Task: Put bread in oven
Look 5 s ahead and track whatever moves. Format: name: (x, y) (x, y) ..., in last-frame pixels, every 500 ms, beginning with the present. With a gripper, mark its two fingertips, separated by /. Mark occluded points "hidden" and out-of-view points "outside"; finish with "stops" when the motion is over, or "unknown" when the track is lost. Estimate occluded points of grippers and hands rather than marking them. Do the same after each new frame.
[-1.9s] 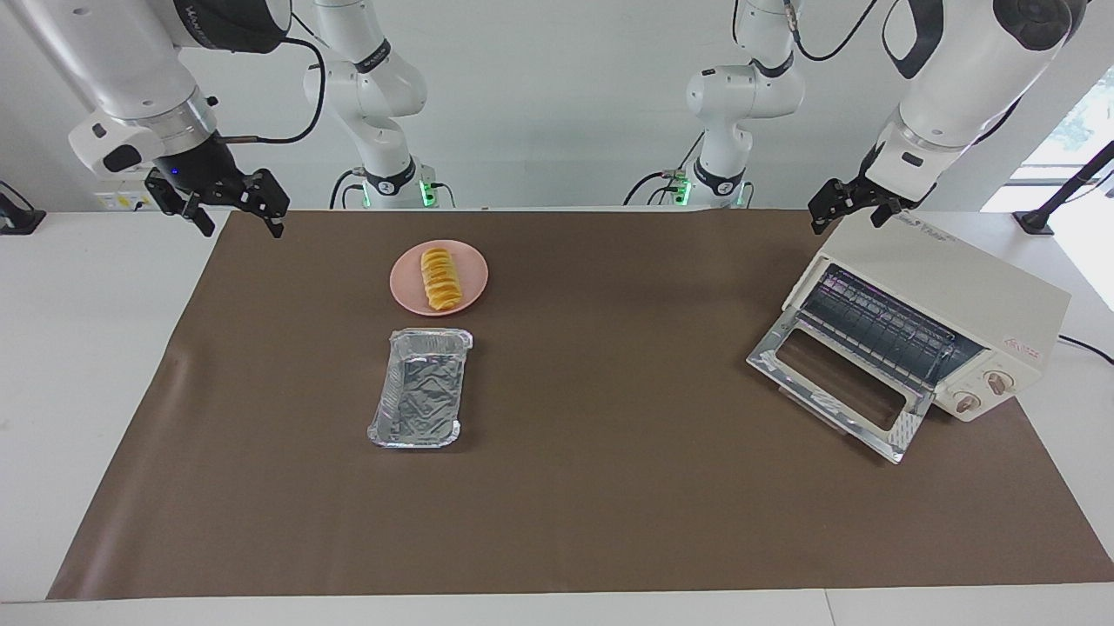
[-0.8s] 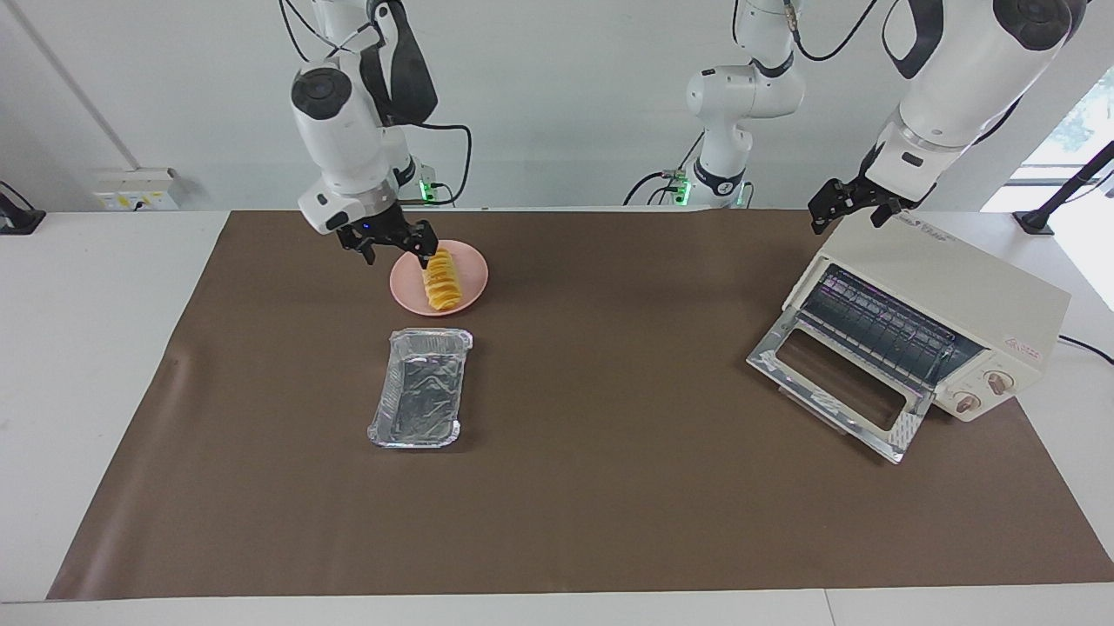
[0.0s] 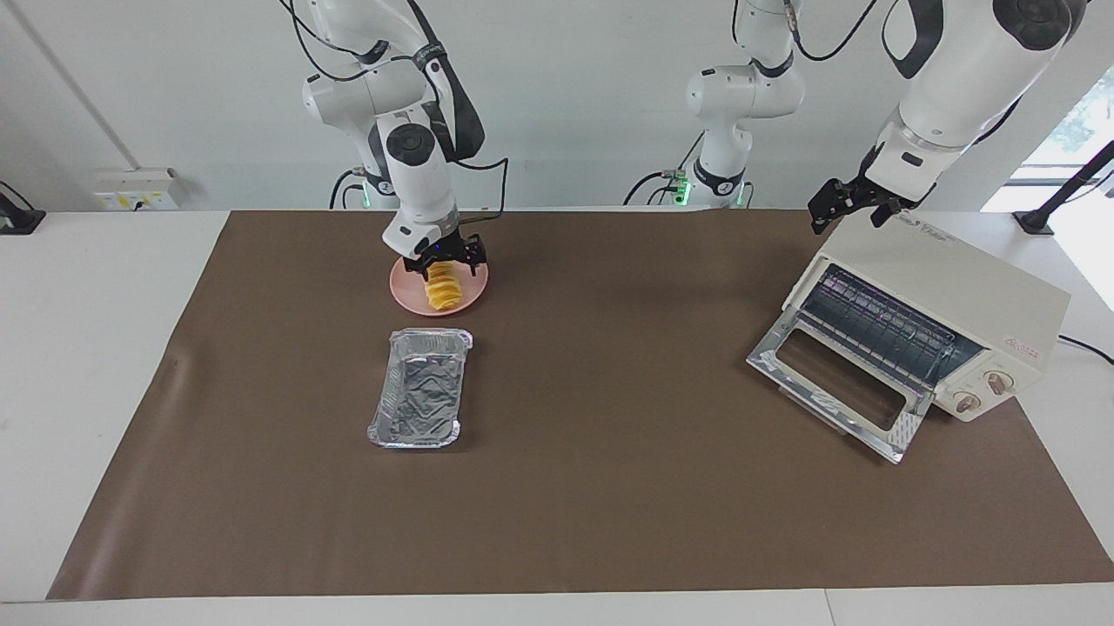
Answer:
golden ridged bread loaf: (440, 278) (440, 278) (440, 274) (425, 305) (406, 345) (422, 373) (436, 388) stops
robot's left gripper: (822, 229)/(877, 222) (822, 229)/(877, 222) (822, 229)/(877, 222) (822, 229)/(877, 222) (822, 229)/(877, 222) (822, 229)/(877, 222) (822, 229)/(877, 222) (814, 225)/(870, 220) (786, 226)/(843, 222) (737, 248)/(793, 241) (745, 250)/(801, 242)
robot's right gripper: (428, 279)/(471, 274) (430, 283)/(466, 277) (440, 280)/(450, 278) (396, 272)/(403, 272) (388, 342)/(395, 342) (416, 387)/(423, 387) (435, 394)/(442, 393) (400, 385)/(444, 382) (356, 381)/(405, 378) (367, 384)/(398, 383) (386, 384)/(387, 384)

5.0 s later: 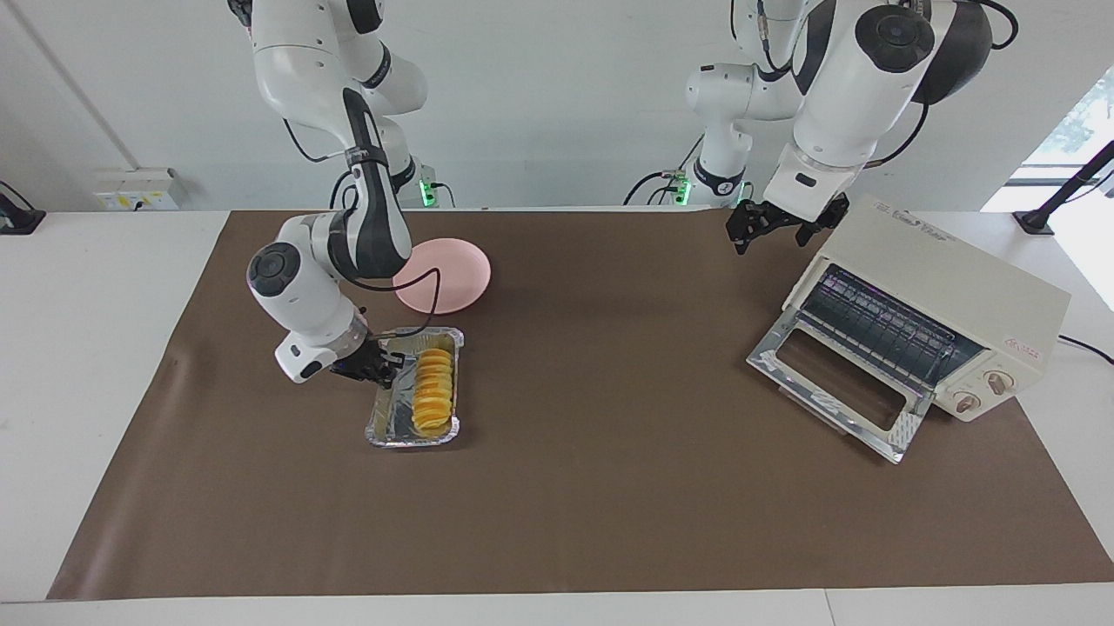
golden ridged bread loaf: (432, 389) (484, 379) (582, 366) (624, 385) (627, 386) (627, 386) (627, 386) (627, 386) (646, 382) (719, 368) (823, 340)
aluminium foil tray: (416, 386) (473, 374) (575, 361) (617, 380) (620, 383) (620, 383) (620, 383) (620, 383) (640, 380) (716, 368) (821, 344)
robot's left gripper: (745, 250)/(801, 242) (751, 252)/(806, 243) (757, 253)/(812, 243) (752, 254)/(807, 245) (741, 262)/(795, 256) (650, 308)/(703, 305) (569, 367)/(619, 366) (552, 388)/(598, 386) (580, 386)/(589, 385) (673, 377)/(674, 377) (790, 358)/(791, 358)
robot's right gripper: (386, 384)/(387, 384) (431, 374)/(432, 374) (538, 356)/(539, 356) (584, 376)/(585, 376) (542, 375)/(574, 374) (399, 337)/(455, 333) (272, 287)/(334, 286) (240, 255)/(301, 255) (233, 249)/(296, 250) stops

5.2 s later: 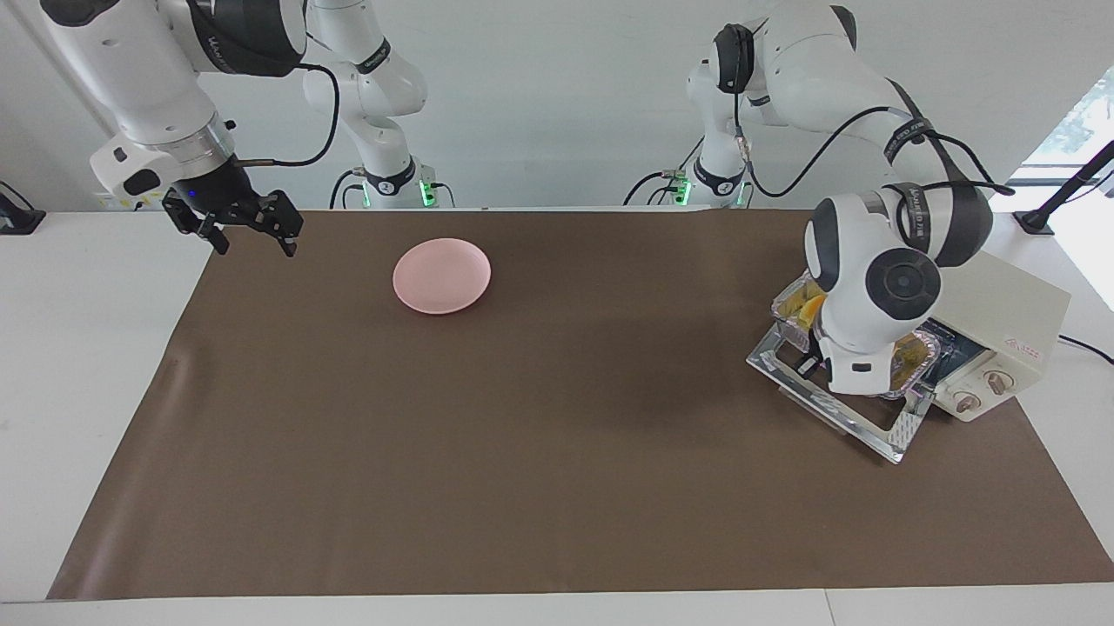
golden ridged bread loaf: (856, 330) (866, 334) (869, 328) (872, 324) (875, 320) stops
aluminium foil tray: (855, 336) (865, 339) (867, 335) (870, 331) (873, 327) (878, 325) stops
robot's left gripper: (814, 358)/(814, 357) (840, 361)/(840, 361) (840, 351)/(840, 350) (839, 348)/(839, 347) (846, 343)/(846, 342) (853, 342)/(854, 341) (855, 343)/(856, 342) (852, 353)/(866, 337) (852, 367)/(884, 332) (853, 349)/(896, 321) (848, 231)/(905, 222)

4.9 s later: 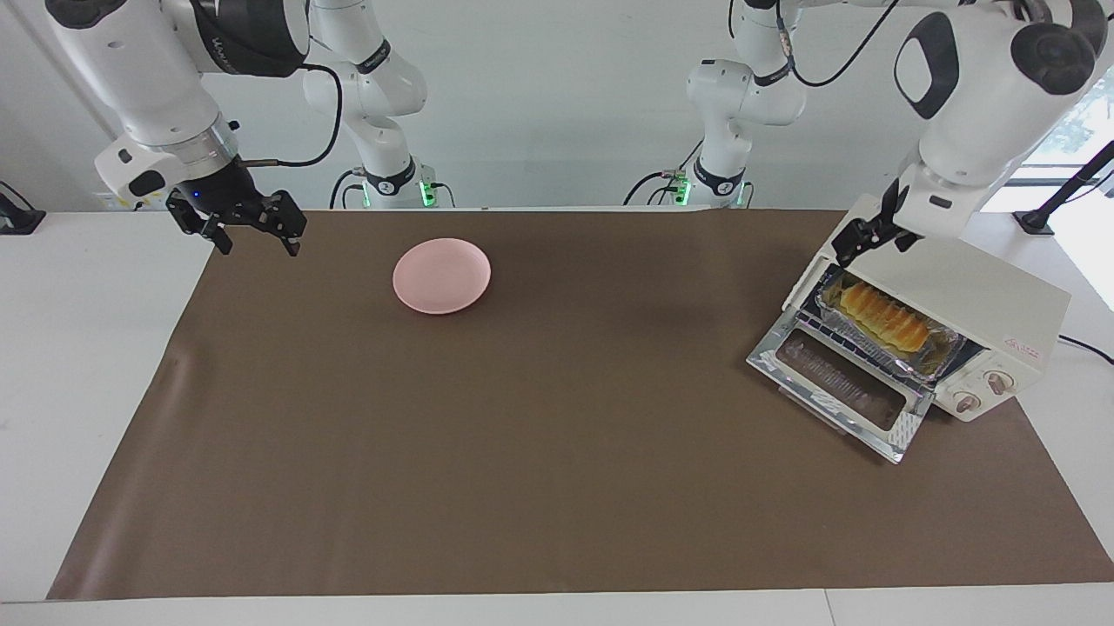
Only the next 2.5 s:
robot's left gripper: (847, 261)/(901, 246) (853, 214)/(910, 211) (838, 221)/(897, 220) (821, 216)/(881, 217) (827, 213)/(886, 213) (818, 219)/(876, 220)

